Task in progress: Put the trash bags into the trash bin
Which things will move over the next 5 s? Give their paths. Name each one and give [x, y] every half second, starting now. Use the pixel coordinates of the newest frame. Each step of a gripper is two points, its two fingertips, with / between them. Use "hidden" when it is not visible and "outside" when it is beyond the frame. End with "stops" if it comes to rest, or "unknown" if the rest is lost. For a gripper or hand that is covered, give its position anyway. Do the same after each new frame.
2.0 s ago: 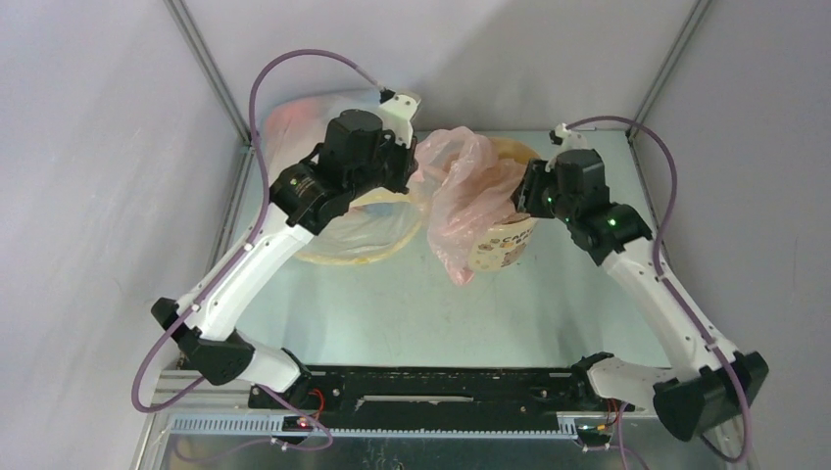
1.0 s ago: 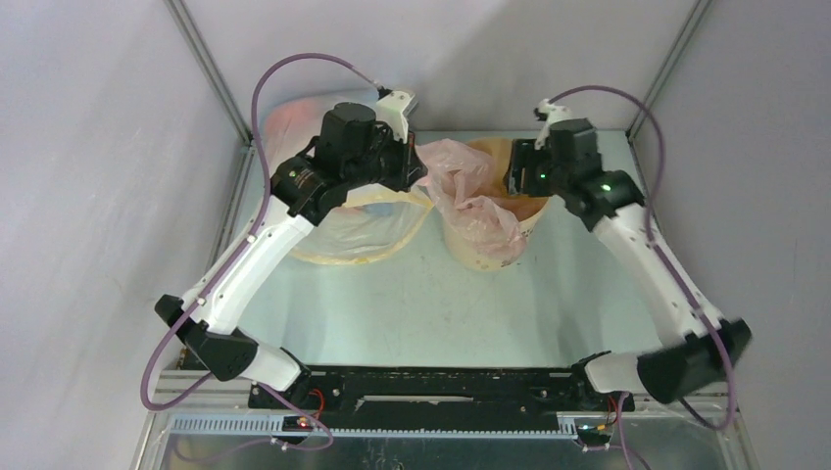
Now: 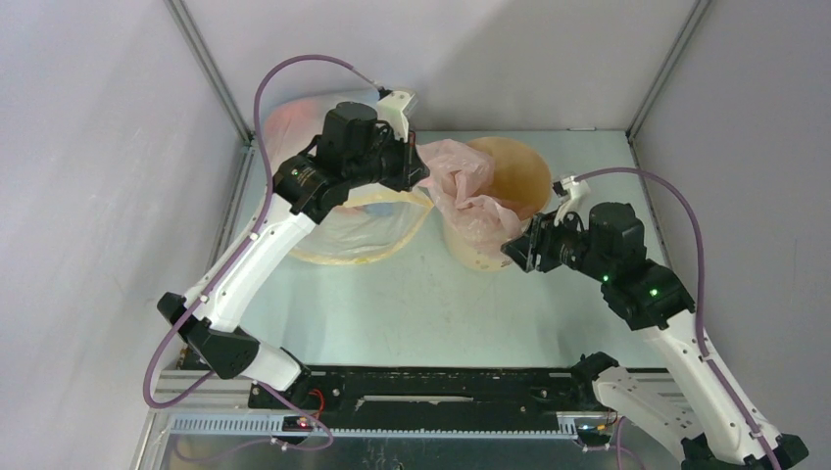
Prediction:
pink trash bag: [469, 196] [498, 181] [502, 188] [492, 205] [491, 208] [492, 201] [494, 196] [497, 193] [491, 213] [484, 235] [481, 236]
cream trash bin: [496, 203] [492, 203] [493, 203] [495, 203] [494, 203] [494, 203] [493, 203] [492, 203] [485, 221] [478, 241] [478, 241]
robot's left gripper: [428, 171]/[428, 171] [410, 157]/[410, 157] [410, 173]/[410, 173] [392, 204]/[392, 204] [392, 203]/[392, 203] [398, 177]/[401, 177] [410, 170]/[413, 170] [436, 177]/[440, 177] [439, 188]/[441, 188] [418, 192]/[422, 192] [393, 208]/[393, 208]
robot's right gripper: [504, 245]/[518, 240] [573, 206]/[573, 206] [583, 218]/[583, 218] [594, 240]/[594, 240] [592, 235]/[592, 235] [576, 203]/[596, 212] [575, 186]/[591, 195] [549, 188]/[561, 197] [533, 201]/[545, 208] [554, 207]/[575, 217] [566, 216]/[582, 218]

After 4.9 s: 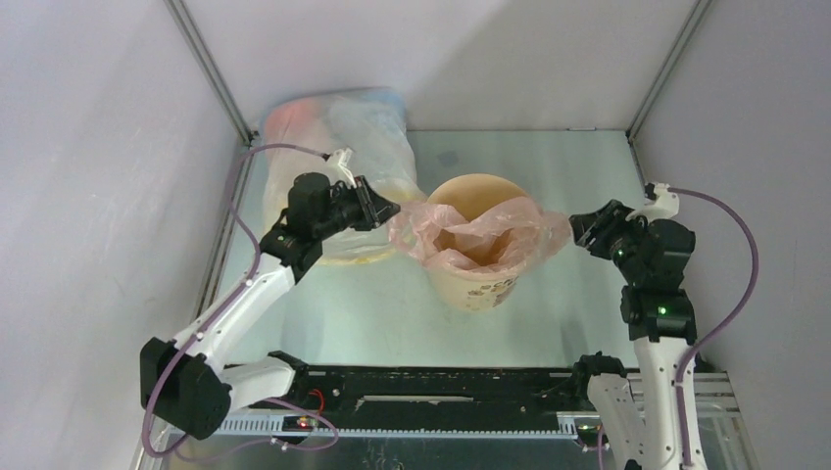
robot's left gripper: [396, 207]/[399, 207] [386, 210]/[386, 210] [381, 212]/[381, 212] [381, 205]/[381, 205] [386, 206]/[386, 206] [386, 205]/[386, 205] [385, 205]/[385, 205] [386, 205]/[386, 205] [391, 203]/[391, 203] [395, 208]/[395, 208] [401, 213]/[401, 213]
robot's right gripper: [572, 216]/[589, 221] [517, 224]/[535, 209] [484, 234]/[496, 213] [497, 195]/[497, 195] [491, 194]/[503, 178] [483, 218]/[495, 191] [484, 217]/[492, 197] [497, 184]/[497, 184] [495, 164]/[495, 164] [500, 166]/[500, 166] [513, 160]/[528, 155]

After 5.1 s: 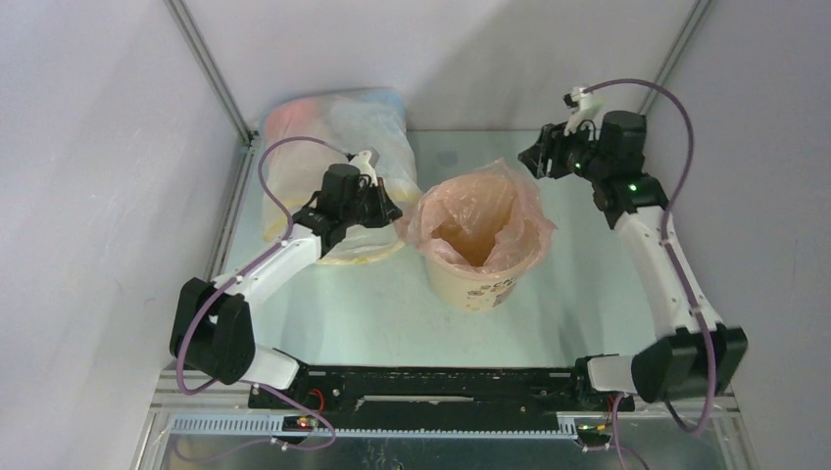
robot's left gripper: [401, 213]/[401, 213] [402, 213]/[402, 213] [402, 212]/[402, 212] [402, 213]/[402, 213] [405, 228]/[405, 228] [407, 234]/[407, 234] [399, 230]/[403, 229] [383, 233]/[399, 230] [390, 241]/[401, 238] [406, 248]/[411, 245] [412, 241]/[412, 241]
robot's right gripper: [520, 155]/[538, 149] [530, 196]/[552, 191] [528, 219]/[536, 217] [551, 220]/[554, 220] [547, 227]/[553, 228] [537, 236]/[551, 241] [546, 229]/[562, 235] [538, 250]/[550, 256] [536, 247]/[548, 252] [535, 251]/[543, 255] [538, 255]/[538, 255]

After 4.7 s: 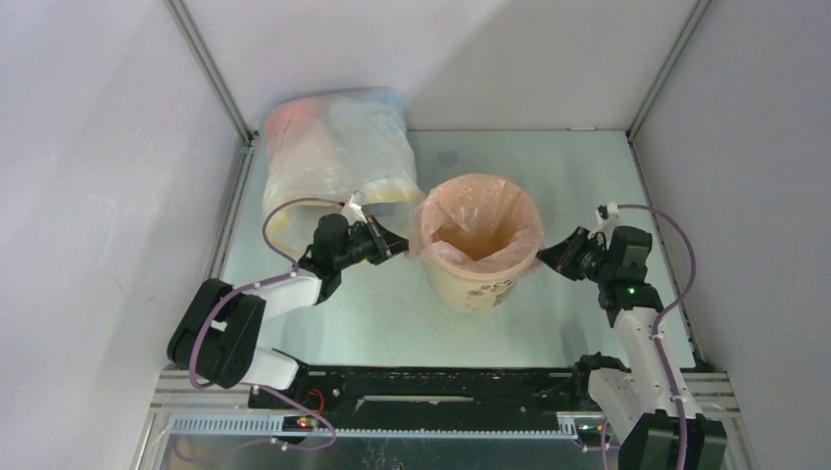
robot's left gripper: [412, 243]/[412, 243] [412, 244]/[412, 244] [413, 248]/[413, 248] [398, 250]/[403, 247] [372, 242]/[390, 237] [390, 242]/[403, 238] [401, 244]/[410, 241] [400, 242]/[409, 239] [405, 243]/[414, 241] [408, 248]/[415, 246] [381, 237]/[398, 234]
robot's right gripper: [538, 253]/[539, 253] [536, 261]/[536, 261] [530, 263]/[530, 263] [538, 257]/[546, 261] [548, 243]/[560, 249] [537, 235]/[546, 241] [537, 240]/[541, 244] [548, 226]/[556, 230] [536, 240]/[539, 242] [529, 245]/[531, 247] [559, 218]/[568, 222]

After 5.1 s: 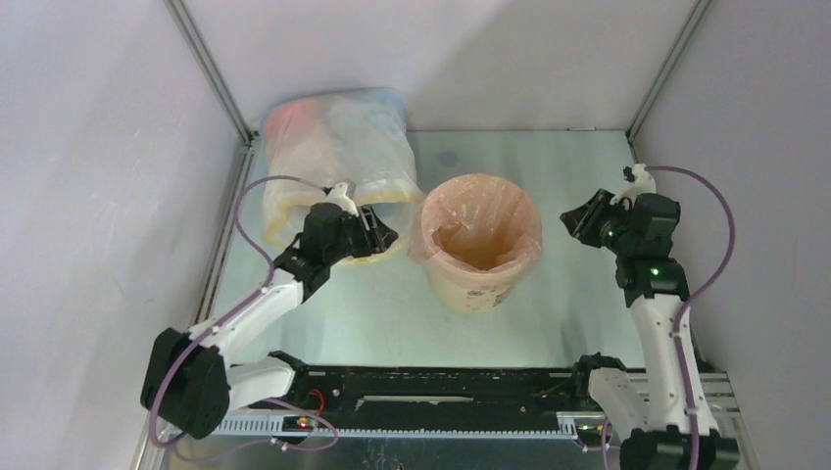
robot's left gripper: [379, 237]/[396, 234] [386, 223]/[407, 224] [396, 225]/[414, 226] [400, 223]/[417, 225] [401, 225]/[419, 226] [396, 220]/[421, 222] [406, 205]/[429, 206] [413, 209]/[428, 211] [428, 211]/[433, 212] stops
robot's right gripper: [563, 215]/[569, 216] [500, 221]/[500, 221] [472, 252]/[472, 252] [465, 269]/[465, 269] [465, 287]/[465, 287] [462, 291]/[462, 291] [461, 290]/[461, 290] [461, 288]/[461, 288] [491, 280]/[491, 280] [482, 287]/[482, 287] [463, 292]/[463, 292]

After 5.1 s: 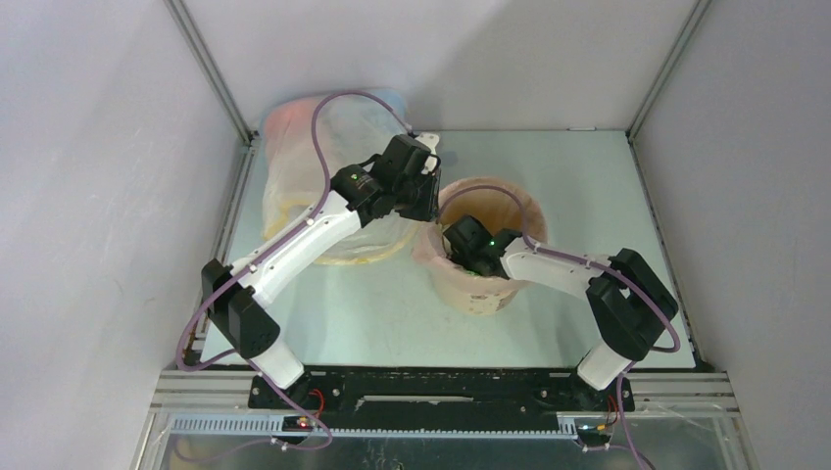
pink trash bag: [480, 235] [480, 235] [480, 236] [480, 236] [480, 236] [481, 234] [483, 211] [492, 161] stops
cream trash bin: [482, 245] [482, 245] [482, 247] [482, 247] [482, 247] [482, 244] [484, 222] [492, 172] stops
robot's left gripper: [430, 211]/[437, 213] [427, 211]/[435, 213] [425, 211]/[436, 214] [418, 207]/[440, 212] [404, 207]/[428, 212] [392, 210]/[416, 215] [368, 207]/[395, 211] [362, 210]/[390, 212] [350, 216]/[379, 218] [337, 232]/[374, 232] [318, 247]/[355, 244]
robot's right gripper: [457, 296]/[457, 296] [471, 280]/[471, 280] [482, 253]/[487, 251] [514, 232]/[540, 228] [532, 235]/[550, 235] [535, 230]/[541, 230] [541, 207]/[543, 207] [544, 159]/[547, 159] [541, 136]/[580, 144] [561, 188]/[603, 196] [557, 236]/[595, 244]

